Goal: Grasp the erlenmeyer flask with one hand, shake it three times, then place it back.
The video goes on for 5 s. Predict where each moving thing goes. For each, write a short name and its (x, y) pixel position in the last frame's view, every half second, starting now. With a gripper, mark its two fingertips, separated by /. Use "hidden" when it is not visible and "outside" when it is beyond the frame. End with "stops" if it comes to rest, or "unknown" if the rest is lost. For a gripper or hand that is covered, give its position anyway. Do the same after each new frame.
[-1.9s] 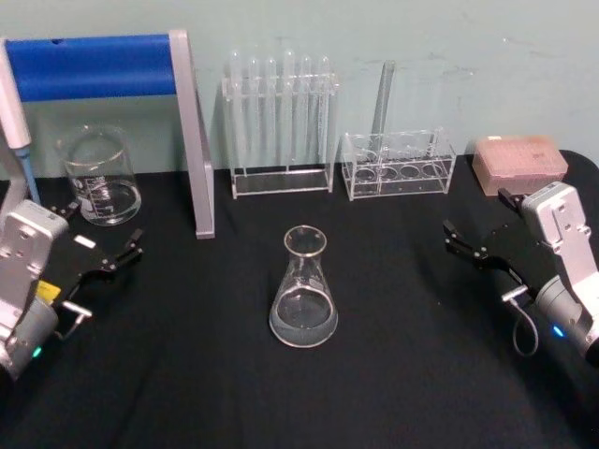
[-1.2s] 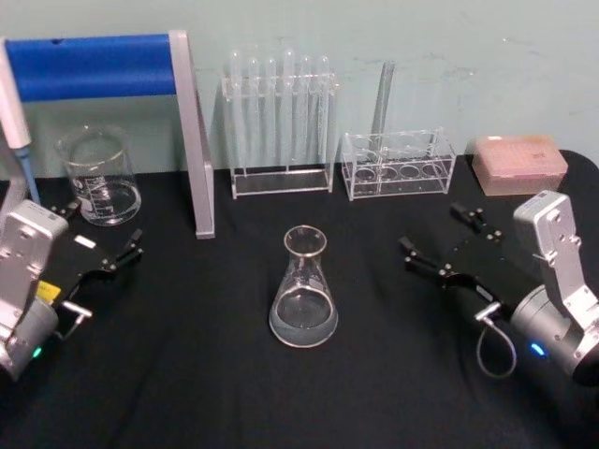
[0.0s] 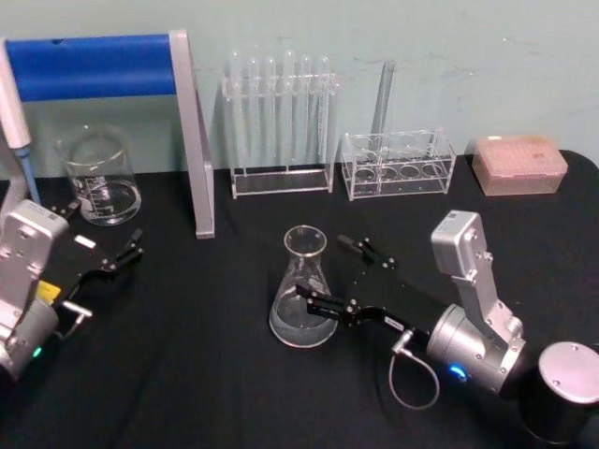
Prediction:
glass Erlenmeyer flask: (303, 291) (303, 291) (303, 291) (304, 290) (306, 288) (310, 272) (314, 246) (306, 243) (284, 260) (262, 276) (243, 294)
robot's right gripper: (301, 282)/(341, 240) (281, 271)/(321, 230) (274, 263)/(314, 222) (276, 261)/(312, 224) (285, 252)/(304, 233) (286, 238)/(306, 219) (293, 203)/(314, 184) (293, 198)/(314, 179) (293, 197)/(314, 178) (263, 217)/(284, 196) (194, 274)/(213, 247)

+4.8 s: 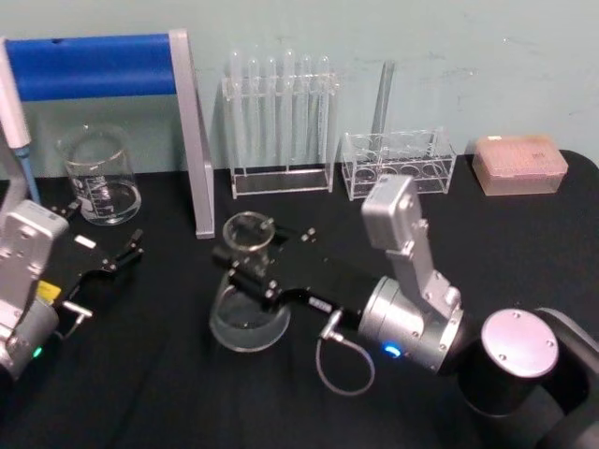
glass Erlenmeyer flask: (249, 286) (234, 304) (238, 301) (322, 228) (358, 211) (374, 202) (305, 235) (248, 277) (251, 276) (309, 235) (374, 199)
robot's right gripper: (219, 250)/(239, 225) (169, 305)/(187, 274) (204, 268)/(223, 242) (298, 190)/(320, 172) (366, 155)/(390, 141) (363, 158)/(387, 144) (280, 195)/(301, 177) (213, 242)/(234, 218) (212, 245)/(232, 222) (286, 193)/(308, 175) (364, 152)/(388, 139)

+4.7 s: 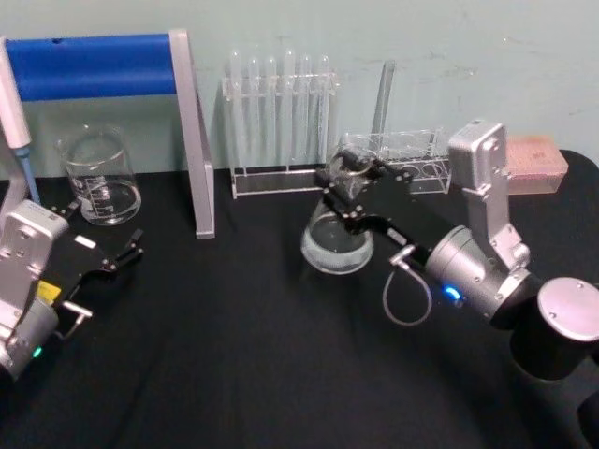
glass Erlenmeyer flask: (340, 214) (397, 188) (387, 192) (328, 233) (268, 274) (262, 274) (291, 246) (327, 224) (364, 202) (347, 210) (315, 229)
robot's right gripper: (321, 172)/(344, 156) (384, 145)/(408, 133) (373, 149)/(397, 136) (299, 182)/(321, 166) (229, 237)/(249, 214) (206, 263)/(226, 238) (269, 206)/(291, 186) (350, 155)/(373, 141) (380, 144)/(404, 132) (322, 170)/(345, 155) (294, 185)/(316, 168)

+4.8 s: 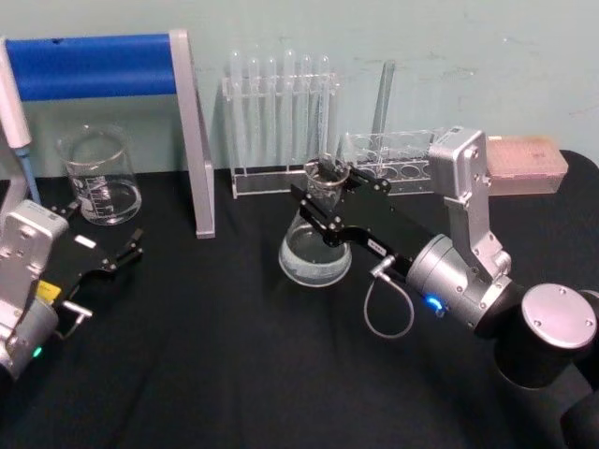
glass Erlenmeyer flask: (317, 226) (313, 233) (307, 250) (303, 268) (301, 278) (300, 283) stops
robot's right gripper: (299, 182)/(321, 166) (292, 187)/(314, 171) (286, 210)/(307, 193) (280, 231)/(300, 213) (279, 242)/(298, 224) (279, 247)/(298, 230) (280, 250)/(299, 232) (277, 251)/(301, 230) (269, 260)/(311, 223) (275, 266)/(316, 228) (302, 292)/(342, 250)

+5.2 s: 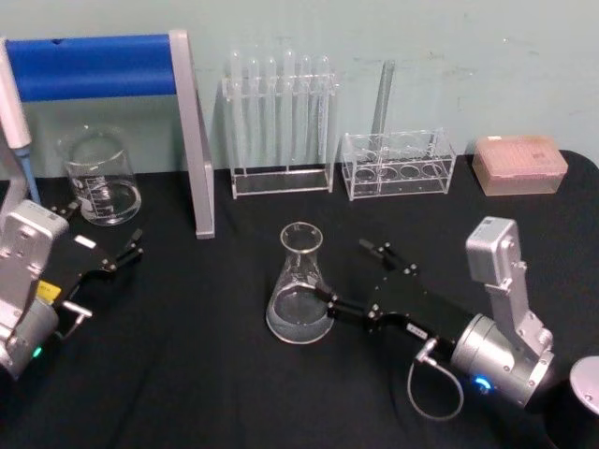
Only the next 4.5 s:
robot's right gripper: (320, 285)/(361, 244) (368, 215)/(419, 188) (366, 208)/(419, 186) (364, 226)/(415, 205) stops

